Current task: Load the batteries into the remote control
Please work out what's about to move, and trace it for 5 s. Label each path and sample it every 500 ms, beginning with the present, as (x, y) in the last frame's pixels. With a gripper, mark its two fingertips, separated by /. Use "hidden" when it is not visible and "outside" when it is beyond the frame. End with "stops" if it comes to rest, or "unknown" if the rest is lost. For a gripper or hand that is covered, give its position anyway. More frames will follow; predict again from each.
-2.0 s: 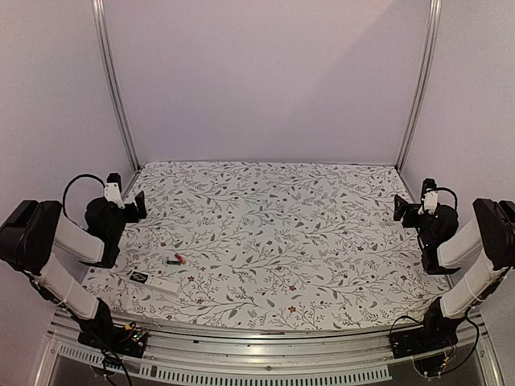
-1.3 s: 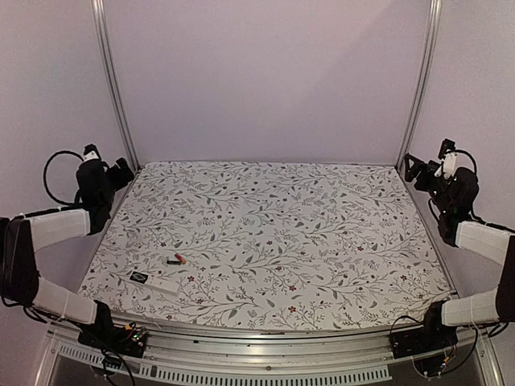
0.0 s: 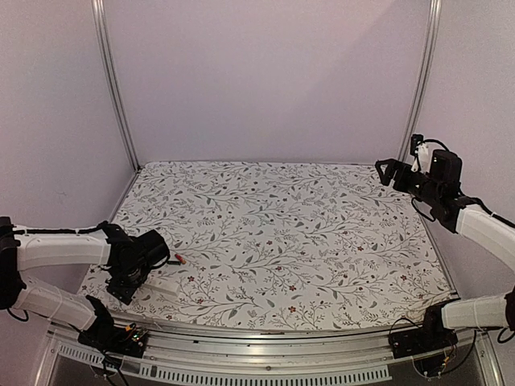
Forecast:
white remote control: (154, 282) (154, 282) (154, 282) (155, 285) (184, 196) (246, 171) (265, 172) (265, 165) (271, 147) (272, 159) (267, 148)
white battery cover: hidden hidden hidden hidden (188, 193) (251, 171) (270, 172) (270, 164) (274, 146) (275, 157) (270, 146)
robot's left gripper: (125, 297)/(140, 276) (135, 292)/(148, 269) (136, 287)/(143, 273) (138, 282)/(142, 275) (167, 178)/(173, 173) (258, 142)/(263, 148) (268, 140)/(272, 147) (262, 140)/(267, 149) (249, 159)/(267, 186) (271, 162)/(276, 172) (272, 157)/(275, 163)
robot's right gripper: (376, 164)/(399, 170) (375, 167)/(398, 173) (374, 168)/(397, 174) (374, 168)/(397, 173) (344, 161)/(360, 155) (281, 202)/(278, 173) (270, 205)/(264, 187) (266, 206)/(263, 198) (281, 180)/(282, 171) (285, 193)/(285, 182) (285, 207)/(289, 166)

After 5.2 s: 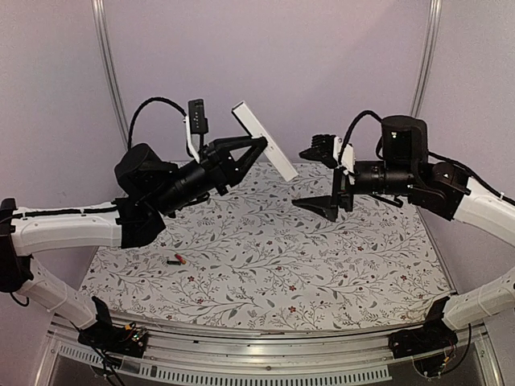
white remote control: (265, 141) (257, 123) (252, 114) (250, 110) (248, 113) (250, 119) (254, 122) (253, 120) (249, 121) stops
white battery cover: (268, 138) (260, 120) (255, 111) (252, 107) (249, 110) (252, 116) (256, 119) (254, 117) stops
robot's left gripper: (261, 138)/(263, 140) (246, 114)/(247, 112) (248, 114)/(248, 111) (246, 113)/(245, 110) (244, 119)/(244, 115) (248, 122)/(248, 119) (251, 125)/(251, 122) (250, 126)/(250, 122) (246, 125)/(246, 122) stops
robot's right gripper: (292, 203)/(299, 157) (270, 164)/(283, 116) (267, 150)/(275, 117) (269, 136)/(273, 120) (269, 139)/(274, 121) (264, 157)/(274, 118) (259, 144)/(264, 124) (264, 135)/(268, 123) (265, 165)/(277, 116) (297, 145)/(309, 113) (292, 143)/(297, 130)

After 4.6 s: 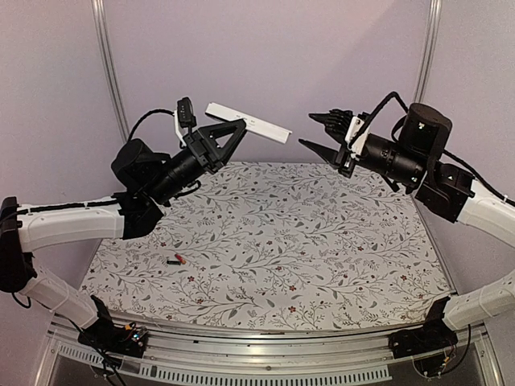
white remote control: (248, 123) (248, 123) (248, 124) (248, 124) (248, 125) (247, 129) (236, 128) (225, 128) (220, 131) (217, 132) (223, 137)
white battery cover: (250, 118) (250, 119) (250, 119) (251, 119) (251, 117) (255, 104) (300, 108) (341, 161) (343, 213) (338, 230) (336, 234)
robot's left gripper: (243, 127)/(243, 123) (243, 127)/(243, 123) (244, 128)/(243, 124) (244, 128)/(243, 124) (244, 128)/(243, 124) (244, 130)/(243, 127) (232, 133)/(232, 129) (222, 134)/(222, 131) (216, 134)/(217, 131) (214, 137)/(216, 135) (216, 139)/(218, 138)
robot's right gripper: (299, 140)/(308, 117) (291, 144)/(295, 132) (289, 139)/(292, 131) (289, 137)/(290, 133) (289, 135)/(289, 135) (292, 123)/(292, 123) (323, 101)/(323, 100) (355, 181)/(355, 181) (354, 218)/(354, 218) (351, 234)/(352, 236) (345, 218)/(360, 232)

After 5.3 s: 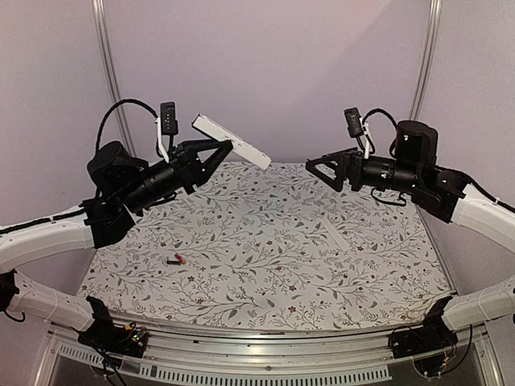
white remote control: (231, 142) (247, 169) (253, 174) (261, 165) (292, 228) (302, 249) stops
robot's left gripper: (228, 143)/(231, 145) (249, 177)/(250, 185) (257, 181)/(257, 190) (240, 153)/(255, 176) (175, 171)/(203, 164) (163, 193)/(190, 182) (158, 194)/(185, 184) (173, 187)/(195, 201) (169, 238)/(174, 253) (169, 237)/(170, 246) (173, 248)/(173, 256)
robot's right gripper: (307, 167)/(322, 161) (261, 210)/(263, 178) (260, 204)/(260, 191) (268, 185)/(273, 178) (295, 243)/(303, 240) (302, 259)/(309, 256) (298, 260)/(313, 254) (286, 236)/(306, 225) (288, 248)/(305, 236) (290, 252)/(307, 240) (293, 250)/(310, 238)

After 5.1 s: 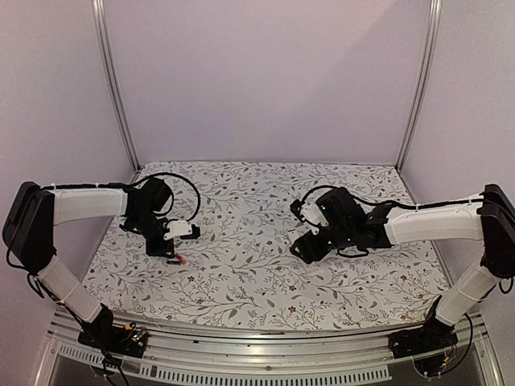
red battery: (180, 258) (181, 258) (187, 256) (199, 255) (213, 256) (222, 252) (238, 226) (282, 178) (297, 179) (300, 177) (302, 169)
robot's left gripper: (173, 249)/(173, 258) (175, 253)/(175, 261) (181, 250)/(181, 258) (196, 251)/(197, 258) (209, 255)/(209, 259) (216, 256)/(216, 258) (230, 229)/(231, 230) (283, 185)/(284, 187) (294, 187)/(295, 189) (298, 190)/(299, 191) (288, 177)/(301, 203)
robot's right gripper: (292, 250)/(309, 238) (292, 250)/(308, 237) (292, 250)/(308, 237) (292, 250)/(308, 237) (292, 251)/(308, 237) (292, 250)/(309, 236) (299, 216)/(316, 206) (296, 189)/(305, 173) (299, 177)/(303, 169) (299, 173)/(300, 172) (302, 161)/(303, 160)

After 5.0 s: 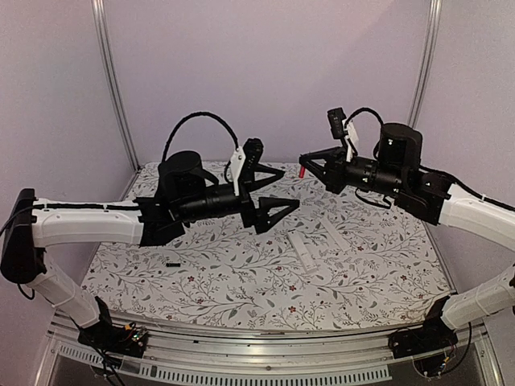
white remote control: (303, 250) (303, 250) (303, 250) (303, 251) (300, 253) (294, 256) (294, 257) (294, 257) (294, 257) (290, 260) (281, 269)
red battery: (303, 169) (304, 237) (307, 245) (305, 234) (301, 242) (300, 234) (316, 219) (330, 224) (331, 224) (329, 227) (326, 232)
robot's left gripper: (284, 175)/(299, 204) (240, 190)/(266, 209) (232, 193)/(258, 210) (217, 191)/(245, 207) (207, 189)/(235, 204) (223, 202)/(244, 229) (285, 217)/(280, 246) (282, 235)/(269, 259) (281, 239)/(273, 253) (276, 247)/(272, 254) (261, 260)/(257, 270)
robot's right gripper: (301, 160)/(302, 160) (302, 234)/(303, 233) (304, 246)/(306, 245) (300, 219)/(302, 218) (296, 237)/(298, 236) (288, 235)/(289, 235) (314, 216)/(316, 215) (326, 215)/(327, 215) (326, 217)/(328, 216) (326, 217)/(328, 216) (308, 235)/(309, 234)

